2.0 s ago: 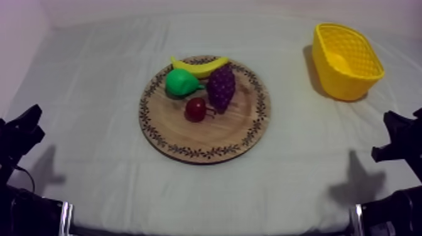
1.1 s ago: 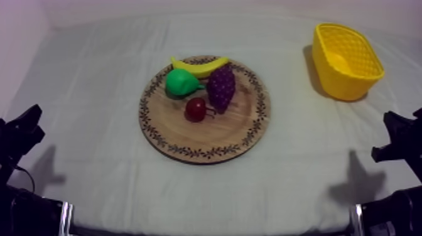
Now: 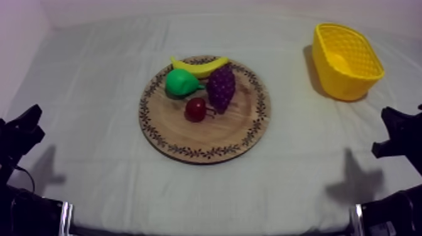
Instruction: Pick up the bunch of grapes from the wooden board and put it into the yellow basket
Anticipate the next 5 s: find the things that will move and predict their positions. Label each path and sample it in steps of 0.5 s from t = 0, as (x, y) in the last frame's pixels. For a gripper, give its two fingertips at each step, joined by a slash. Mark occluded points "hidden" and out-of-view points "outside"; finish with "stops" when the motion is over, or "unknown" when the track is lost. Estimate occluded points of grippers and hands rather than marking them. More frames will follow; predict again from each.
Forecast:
robot's right gripper: (388, 118)/(388, 117) (387, 95)/(388, 94) (376, 54)/(377, 54) (345, 14)/(346, 14) outside (260, 8)/(261, 8) (240, 36)/(241, 35) (233, 54)/(235, 53) (217, 62)/(247, 51) (213, 69)/(252, 56) (209, 82)/(246, 70)

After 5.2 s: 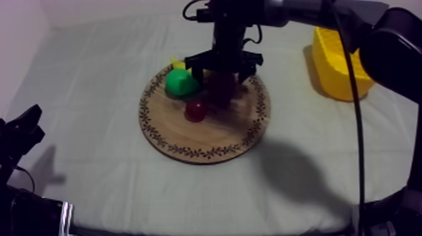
purple grape bunch: (221, 88) (221, 88) (220, 79) (236, 52) (275, 22) (321, 6) (351, 18) (355, 35) (351, 55) (343, 61) (344, 62)
robot's right gripper: (208, 86)/(244, 74) (212, 93)/(241, 82) (212, 86)/(238, 76) (222, 59)/(250, 48) (257, 24)/(286, 17) (309, 3)/(336, 0) (339, 19)/(364, 18) (343, 37)/(367, 36) (340, 50)/(369, 48) (341, 40)/(374, 40) (365, 35)/(392, 38)

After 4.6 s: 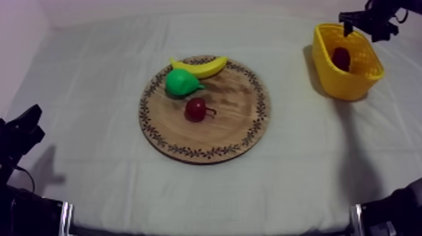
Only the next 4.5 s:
robot's right gripper: (346, 38)/(376, 39) (369, 36)/(396, 39) (387, 47)/(413, 52) (395, 74)/(419, 78) (388, 100)/(411, 101) (388, 109)/(399, 107) (400, 115)/(401, 115) (396, 119)/(397, 119) stops

